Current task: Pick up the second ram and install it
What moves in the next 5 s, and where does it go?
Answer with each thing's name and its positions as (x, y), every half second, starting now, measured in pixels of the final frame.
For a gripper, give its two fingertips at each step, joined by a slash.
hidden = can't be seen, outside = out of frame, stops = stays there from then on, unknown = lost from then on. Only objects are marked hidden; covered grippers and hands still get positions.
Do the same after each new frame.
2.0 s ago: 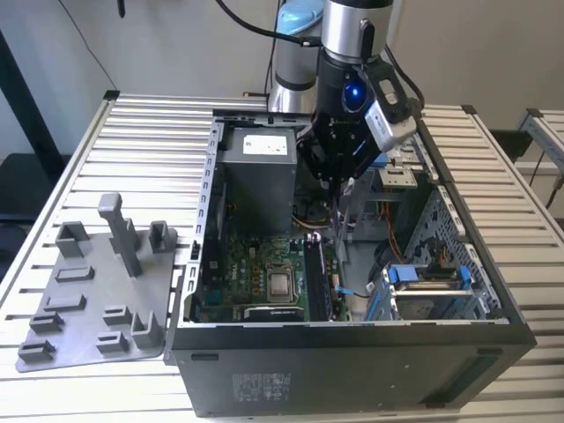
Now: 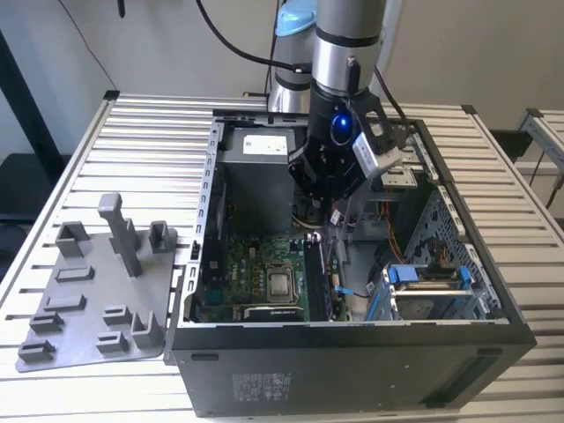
RAM stick: (325, 241) (322, 245) (319, 249) (317, 254) (316, 260) (315, 265) (314, 269) (313, 271) stops
black two-finger gripper: (322, 232)/(327, 232) (319, 237)/(324, 237) (316, 243)/(321, 243) (314, 248)/(319, 248) (313, 255)/(318, 255) (312, 260)/(317, 260) (311, 265)/(316, 265) (310, 267)/(316, 267) stops

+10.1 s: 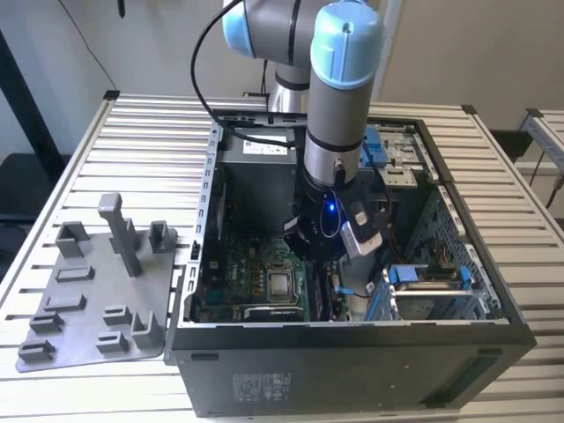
black two-finger gripper: (312, 278)/(317, 278) (312, 279)/(317, 279) (312, 279)/(317, 279) (311, 280)/(317, 280) (311, 280)/(316, 280) (309, 278)/(320, 278) (309, 269)/(323, 269) (312, 258)/(325, 258) (313, 252)/(326, 252) stops

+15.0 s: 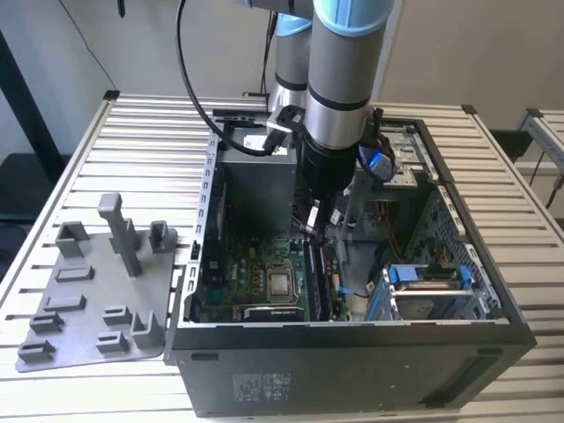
black two-finger gripper: (316, 251)/(318, 249) (317, 251)/(318, 249) (317, 251)/(318, 249) (317, 251)/(318, 249) (317, 251)/(317, 249) (318, 252)/(318, 250) (320, 256)/(320, 253) (323, 261)/(323, 259) (323, 269)/(323, 266) (323, 275)/(323, 272) (323, 280)/(323, 277)

